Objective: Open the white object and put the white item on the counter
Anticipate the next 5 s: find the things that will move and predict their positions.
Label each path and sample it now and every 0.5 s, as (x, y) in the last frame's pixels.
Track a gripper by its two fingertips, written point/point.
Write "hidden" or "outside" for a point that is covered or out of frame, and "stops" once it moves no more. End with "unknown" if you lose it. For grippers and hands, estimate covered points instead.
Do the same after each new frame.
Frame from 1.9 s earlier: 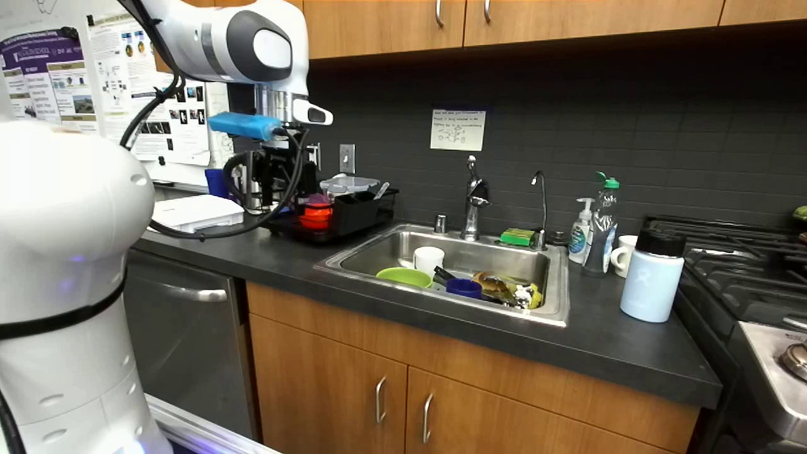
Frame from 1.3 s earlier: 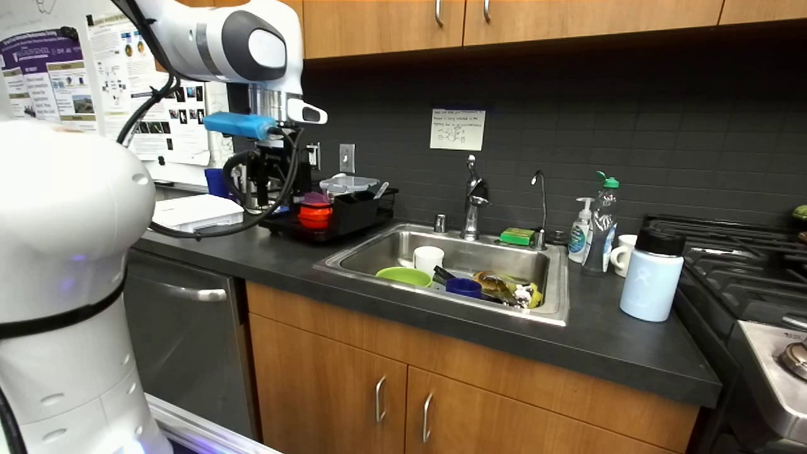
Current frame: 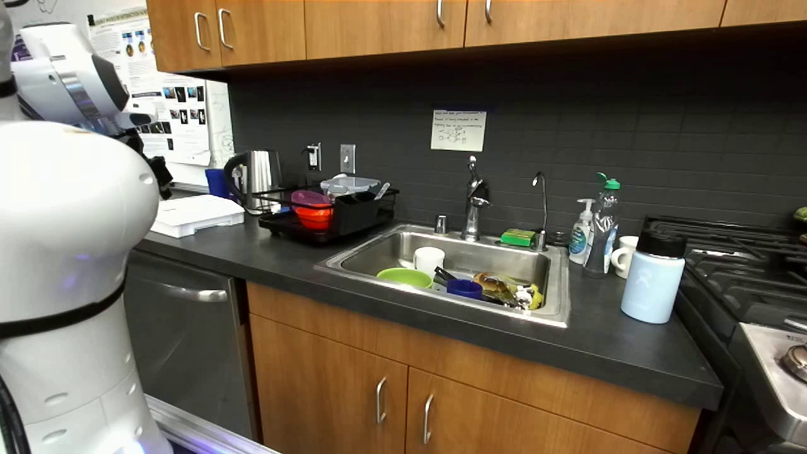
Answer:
gripper: (168, 199)/(137, 193) (166, 175)/(134, 170) (179, 179)/(149, 176) (177, 195)/(147, 193) (185, 192)/(156, 191) (220, 192)/(196, 192) (217, 199)/(195, 199) (207, 198)/(186, 195) (205, 205)/(184, 200) (207, 212)/(186, 207) (217, 206)/(197, 201)

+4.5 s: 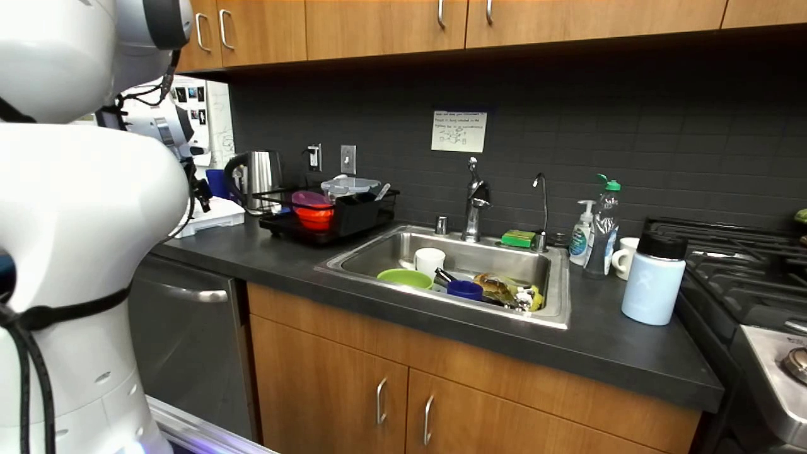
gripper: (207, 212)/(186, 207) (218, 206)/(198, 201) (229, 210)/(210, 205) (229, 216)/(210, 211) (228, 219)/(209, 215) (221, 220)/(213, 218) (220, 219)/(213, 218) (218, 219)/(214, 218) (210, 218)/(206, 217) (203, 212)/(198, 211) (209, 206)/(204, 204)

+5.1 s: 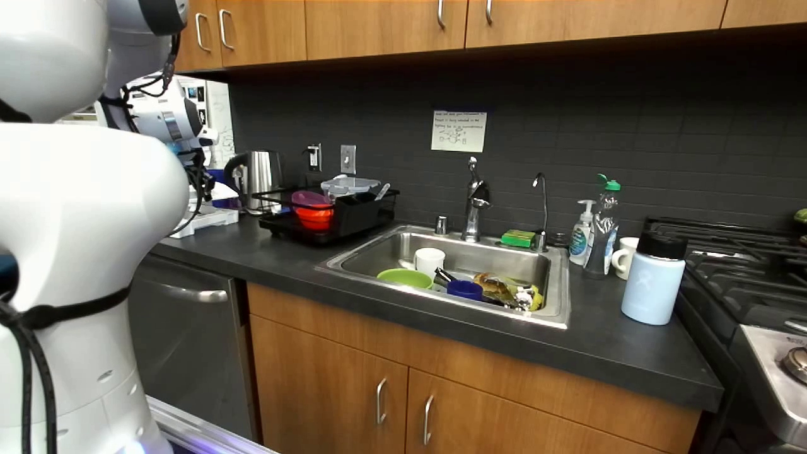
white box lid: (184, 195) (193, 182) (211, 179) (230, 186) (241, 197) (241, 207) (233, 218) stops
gripper: (209, 201)/(204, 199) (213, 189)/(209, 188) (241, 187)/(236, 186) (258, 194)/(254, 193) (272, 201)/(267, 200) (273, 204)/(268, 203) (272, 210)/(263, 208) (275, 212)/(255, 209) (275, 210)/(254, 207) (282, 201)/(260, 201) (238, 206)/(213, 204)

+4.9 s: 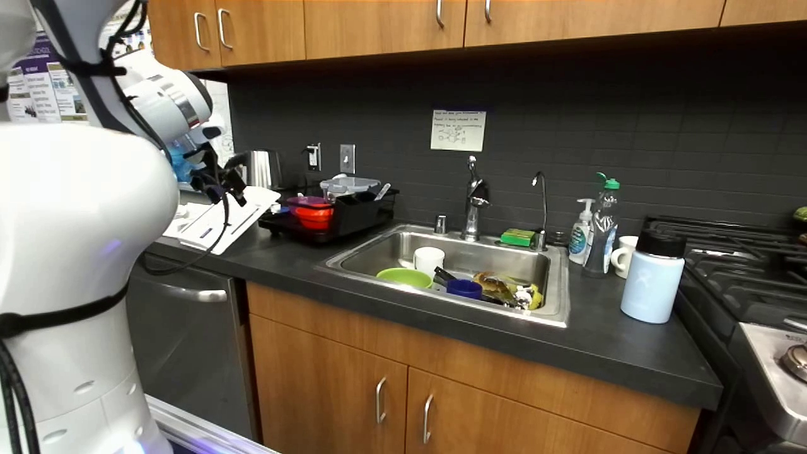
gripper: (245, 206)/(221, 204) (194, 201)/(162, 195) (183, 199)/(149, 192) (164, 198)/(127, 193) (146, 193)/(106, 190) (144, 196)/(104, 195) (136, 195)/(96, 195) (118, 196)/(78, 198) (120, 199)/(82, 202) (132, 179)/(97, 181) (147, 193)/(115, 196)

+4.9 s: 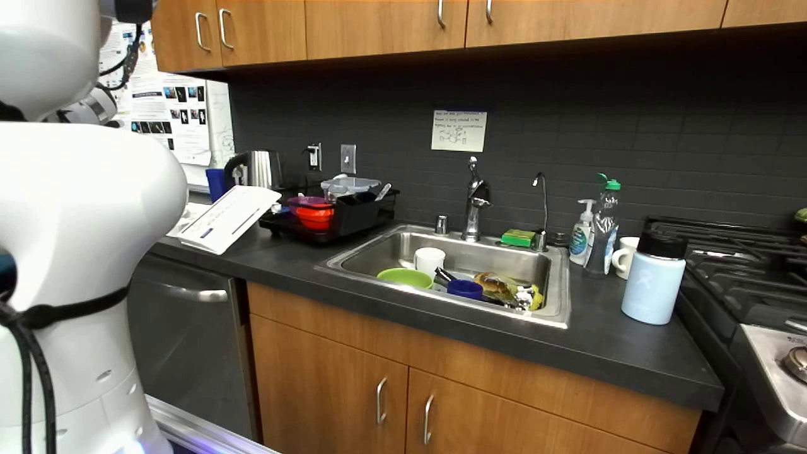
gripper: (145, 188)/(112, 191) (147, 189)/(115, 191) (159, 190)/(128, 192) (173, 201)/(145, 204) (178, 205)/(151, 207) (183, 206)/(157, 208) (183, 212)/(157, 214) (184, 209)/(157, 211) (191, 213)/(166, 214) (193, 215)/(170, 216) (190, 216)/(178, 217)

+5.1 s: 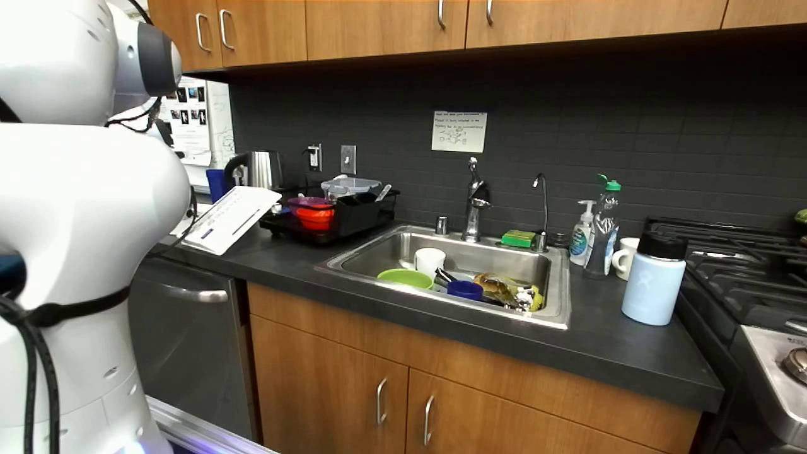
crumpled white plastic item: hidden hidden hidden hidden hidden hidden hidden (204, 159) (234, 171) (258, 185) (257, 202)
gripper: (191, 216)/(179, 216) (191, 216)/(188, 216) (194, 216)/(193, 216) (178, 207)/(177, 207) (161, 202)/(160, 202) (158, 185)/(157, 185) (166, 157)/(164, 156) (210, 158)/(209, 158) (245, 161)/(244, 160) (266, 193)/(266, 193) (263, 205)/(262, 204)

